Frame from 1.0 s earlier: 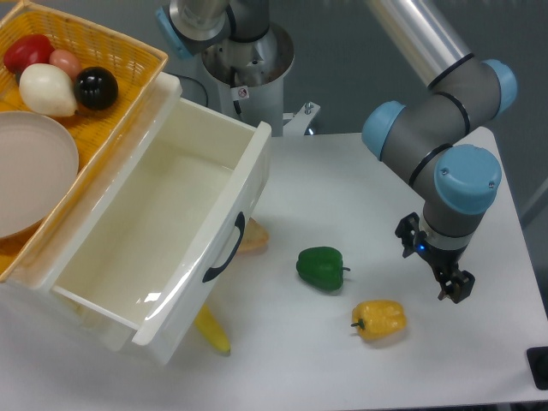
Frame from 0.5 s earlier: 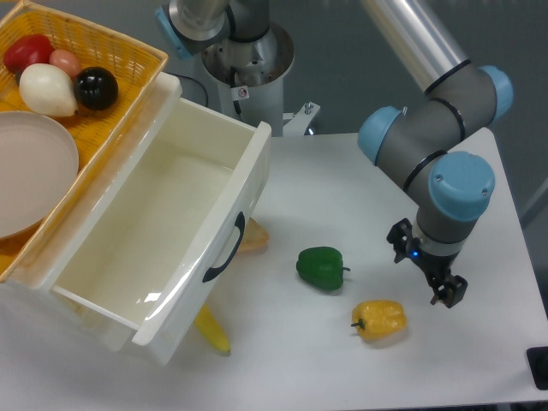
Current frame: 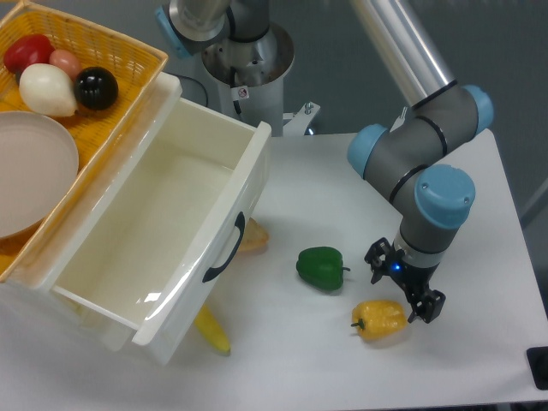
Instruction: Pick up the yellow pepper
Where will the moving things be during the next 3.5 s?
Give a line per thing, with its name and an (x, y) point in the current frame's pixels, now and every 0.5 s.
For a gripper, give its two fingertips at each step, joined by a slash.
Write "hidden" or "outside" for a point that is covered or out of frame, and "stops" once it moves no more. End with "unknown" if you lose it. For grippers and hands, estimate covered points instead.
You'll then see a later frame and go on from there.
yellow pepper: (380, 319) (380, 319) (379, 321) (378, 325) (378, 325) (375, 326) (379, 321) (391, 299)
gripper: (412, 318)/(376, 282) (412, 330)/(377, 293) (409, 338)/(376, 300) (399, 340)/(368, 302) (405, 339)/(372, 300) (392, 342)/(364, 307) (388, 335)/(370, 312) (415, 313)/(396, 293)

